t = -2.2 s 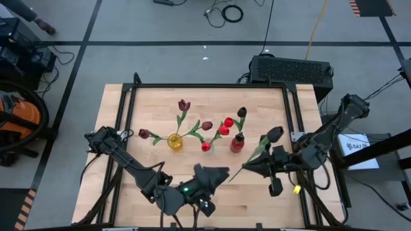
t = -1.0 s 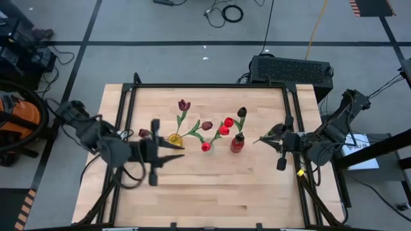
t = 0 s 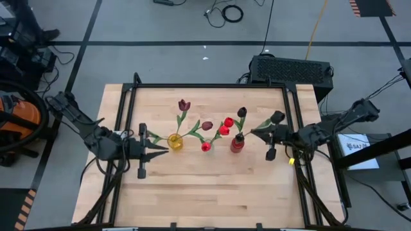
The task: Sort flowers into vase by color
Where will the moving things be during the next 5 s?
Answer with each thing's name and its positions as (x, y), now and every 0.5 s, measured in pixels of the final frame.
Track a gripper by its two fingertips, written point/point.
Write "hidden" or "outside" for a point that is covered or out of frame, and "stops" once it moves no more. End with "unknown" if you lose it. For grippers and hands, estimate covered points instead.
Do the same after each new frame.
black tulip with green stem: (265, 125) (260, 126) (255, 128) (252, 130) (252, 133) stops
robot's left gripper: (169, 149)/(169, 152) (168, 147)/(168, 149) (168, 147)/(168, 150) (168, 148)/(168, 150) (168, 148)/(168, 150) (168, 148)/(168, 151) (165, 144)/(165, 146) (156, 139)/(156, 141) (145, 126)/(146, 129) stops
robot's right gripper: (251, 131)/(251, 131) (249, 132)/(249, 132) (245, 133)/(245, 133) (243, 134)/(243, 134) (243, 137)/(244, 133) (246, 145)/(247, 136) (255, 144)/(255, 139) (256, 143)/(256, 143) stops

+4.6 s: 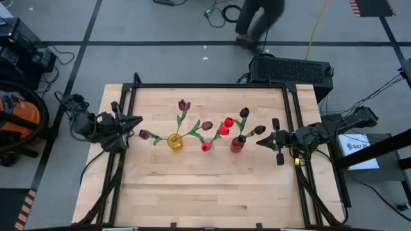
robot's left gripper: (143, 119)/(144, 120) (147, 126)/(147, 128) (154, 136)/(154, 136) (155, 143)/(155, 143) (157, 141)/(157, 141) (159, 137)/(159, 137) stops
robot's right gripper: (256, 143)/(256, 143) (257, 144)/(257, 144) (257, 145)/(257, 145) (258, 144)/(258, 144) (261, 149)/(261, 149) (263, 149)/(263, 149) (261, 150)/(261, 150) (261, 149)/(261, 149) (258, 139)/(258, 139) (257, 136)/(257, 136) (256, 136)/(256, 136)

